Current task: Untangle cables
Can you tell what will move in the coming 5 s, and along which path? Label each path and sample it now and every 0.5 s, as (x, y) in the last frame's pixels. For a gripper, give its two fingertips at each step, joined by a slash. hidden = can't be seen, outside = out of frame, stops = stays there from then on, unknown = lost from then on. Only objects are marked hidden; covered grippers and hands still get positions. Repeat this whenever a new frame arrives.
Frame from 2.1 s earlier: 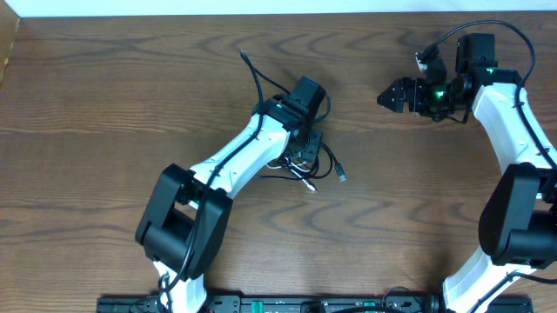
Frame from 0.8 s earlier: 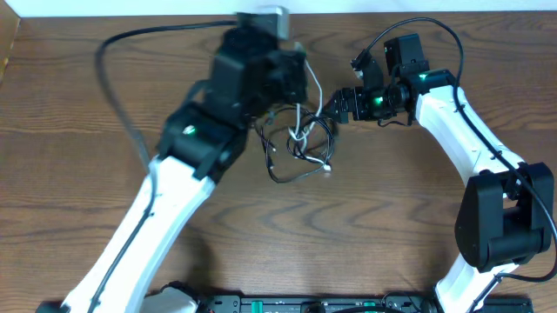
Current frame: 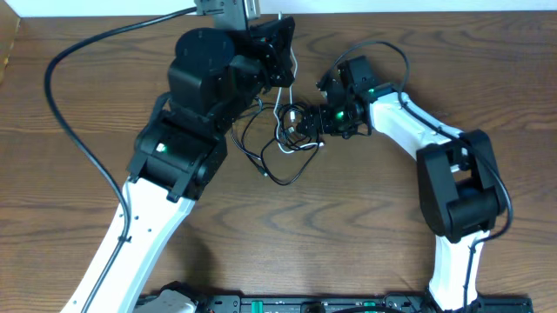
white cable: (289, 89) (244, 76) (205, 87) (220, 120) (237, 144) (242, 144) (242, 144) (242, 144) (242, 144) (242, 144) (249, 141)
black cable: (292, 129) (285, 131) stops
black cable: (273, 146) (265, 146) (259, 148) (259, 148) (259, 148) (259, 148) (259, 148) (261, 149) (265, 150) (265, 150) (268, 148)
robot's left gripper: (285, 19)/(287, 19) (189, 17)/(192, 16) (129, 31)/(130, 30) (171, 108)/(173, 107) (175, 135)/(201, 123) (218, 135)/(241, 127) (267, 140)/(290, 139) (274, 148)/(286, 141) (263, 143)/(279, 133) (269, 153)/(283, 144) (278, 150)/(280, 149)
robot's right gripper: (299, 129)/(324, 130) (309, 121)/(336, 126) (327, 117)/(353, 124) stops

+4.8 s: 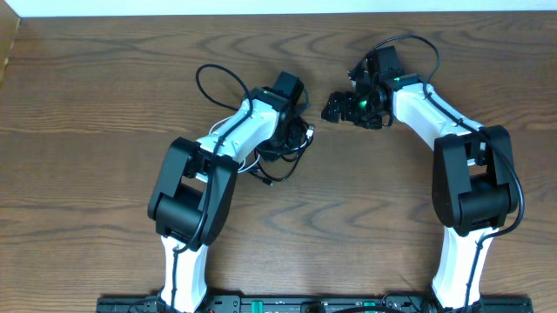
white cable: (242, 144) (257, 137) (274, 122) (284, 116) (295, 110) (306, 106) (313, 111) (313, 111) (313, 111) (314, 111) (317, 107)
black cable: (278, 136) (286, 130) (288, 115) (294, 110) (300, 106) (315, 111) (334, 136) stops
black cable: (265, 150) (272, 144) (274, 127) (279, 123) (284, 119) (297, 121) (320, 137) stops
robot's left gripper: (277, 154)/(285, 148) (277, 140)/(278, 139) (281, 97)/(283, 96) (293, 97)/(294, 97) (305, 89)/(306, 89) (294, 86)/(295, 86) (287, 76)/(288, 75) (265, 100)/(266, 100) (237, 104)/(238, 103) stops
robot's right gripper: (324, 116)/(353, 122) (323, 116)/(352, 122) (314, 112)/(340, 112) (307, 102)/(333, 96) (312, 108)/(337, 110) (325, 116)/(351, 124) (343, 121)/(368, 129) (332, 119)/(353, 116) (314, 152)/(321, 148) (322, 146)/(322, 146) (334, 112)/(334, 112)

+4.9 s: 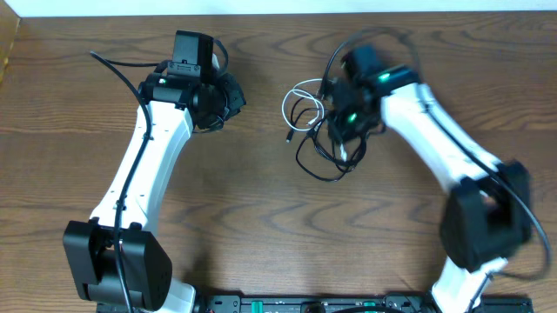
white cable: (315, 111) (326, 90) (353, 89) (380, 88) (407, 87) (387, 120) (384, 134) (378, 138) (377, 140) (376, 143) (438, 107)
black cable: (336, 137) (340, 141) (343, 143) (346, 145) stops
black cable: (322, 140) (324, 142) (328, 143) (331, 144) stops
robot's left gripper: (235, 105)/(236, 105) (242, 99)/(244, 98) (251, 94)/(254, 93) (252, 96)/(260, 93) (270, 103)/(288, 100) (291, 118)/(309, 117) (291, 118)/(309, 117) (282, 114)/(300, 112) stops
robot's right gripper: (330, 134)/(330, 134) (353, 58)/(353, 58) outside outside outside (455, 71)/(455, 71) (443, 83)/(479, 103) (380, 109)/(407, 117) (365, 131)/(379, 136) (372, 143)/(372, 143) (439, 80)/(439, 80)

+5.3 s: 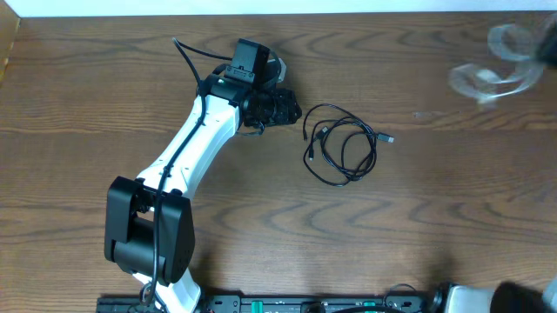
white cable: (500, 70) hidden (552, 42) (546, 50) (546, 50) hidden hidden hidden hidden (546, 50) (546, 50)
black cable: (349, 148) (349, 148) (349, 148) (349, 148) (349, 148) (349, 148) (349, 148) (349, 148) (339, 134) (321, 107) (316, 99)
black cable: (335, 145) (335, 145) (335, 145) (335, 145) (335, 145) (335, 145) (335, 145) (335, 145) (328, 135) (312, 113) (306, 104)
robot's left gripper: (280, 115)/(299, 113) (280, 115)/(299, 113) (280, 116)/(299, 114) (278, 116)/(297, 114) (286, 111)/(305, 110) (320, 134)/(339, 136) (320, 128)/(336, 130) (331, 134)/(338, 135) (334, 114)/(335, 115) (332, 81)/(333, 81) (294, 62)/(295, 61)
robot's right gripper: (553, 25)/(553, 25) outside outside outside (487, 32)/(521, 53) (426, 50)/(461, 60) (426, 51)/(463, 61) (427, 52)/(463, 61) (424, 56)/(458, 65) (371, 70)/(402, 72) (324, 75)/(349, 70)

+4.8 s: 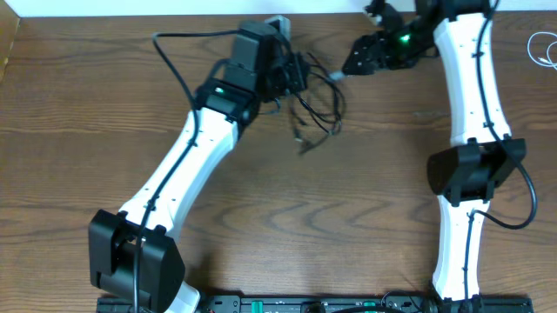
black cable: (319, 100) (313, 97) (305, 91) (326, 103) (332, 107) (332, 107) (332, 107) (332, 107) (332, 107) (332, 107) (330, 101)
black cable: (311, 106) (301, 101) (289, 94) (310, 102) (317, 105) (317, 105) (317, 105) (317, 105) (317, 105) (317, 105) (318, 95)
robot's left gripper: (306, 67)/(307, 66) (287, 59)/(289, 59) (290, 51)/(291, 50) (213, 24)/(214, 23) (232, 56)/(234, 55) (291, 83)/(308, 79) (319, 106)/(336, 100) (301, 109)/(322, 101) (311, 116)/(333, 107) (323, 117)/(336, 112) (333, 103)/(335, 103)
robot's right gripper: (343, 71)/(370, 68) (308, 74)/(333, 72) (301, 95)/(326, 100) (342, 96)/(371, 102) (355, 100)/(381, 103) (379, 85)/(404, 93) (391, 78)/(418, 87) (389, 78)/(419, 87) (388, 78)/(421, 88) (387, 79)/(420, 89) (379, 81)/(413, 90)

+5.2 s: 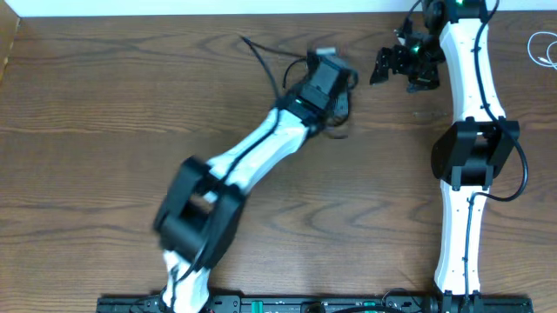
black cable: (329, 97) (324, 96) (324, 95) (326, 93) (336, 98) (339, 116) (339, 116) (339, 116) (338, 117) (330, 109) (320, 94)
black cable: (319, 90) (315, 93) (315, 93) (316, 91) (322, 96) (327, 119) (327, 119) (327, 119) (326, 120) (318, 112) (309, 97)
robot's left gripper: (331, 86)/(333, 86) (335, 56)/(337, 56) (319, 49)/(321, 49) (324, 50)/(325, 50) (265, 39)/(267, 39) (207, 33)/(209, 32) (301, 83)/(320, 83) (332, 120)/(355, 123) (333, 129)/(342, 130) (329, 115)/(330, 116) (306, 77)/(308, 77)
robot's right gripper: (371, 83)/(404, 90) (345, 82)/(374, 88) (348, 70)/(365, 79) (317, 71)/(342, 75) (337, 86)/(364, 97) (370, 98)/(397, 107) (374, 99)/(402, 109) (379, 102)/(407, 113) (378, 103)/(407, 113) (357, 101)/(379, 111) (328, 69)/(348, 75)

